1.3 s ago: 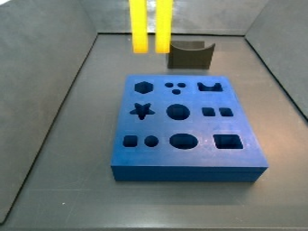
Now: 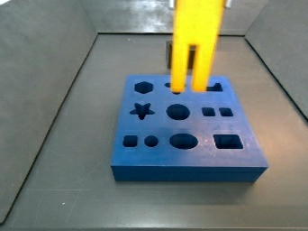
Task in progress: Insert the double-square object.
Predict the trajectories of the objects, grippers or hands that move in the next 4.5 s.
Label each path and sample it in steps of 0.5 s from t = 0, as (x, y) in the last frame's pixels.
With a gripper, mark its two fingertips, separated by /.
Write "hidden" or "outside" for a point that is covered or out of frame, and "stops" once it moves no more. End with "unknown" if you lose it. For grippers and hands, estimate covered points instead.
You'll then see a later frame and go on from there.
yellow double-square peg: (195, 31) (209, 47) (224, 47) (234, 48) (237, 55) (235, 67) (236, 71) (235, 75) (229, 87) (225, 95)
gripper: (213, 5)/(182, 6) (229, 21)/(197, 22) (240, 24)/(210, 25) (255, 19)/(226, 21) (251, 35)/(224, 36) (251, 49)/(224, 49) (254, 52)/(228, 52) (247, 54)/(222, 54) (244, 65)/(220, 64) (239, 81)/(216, 80)

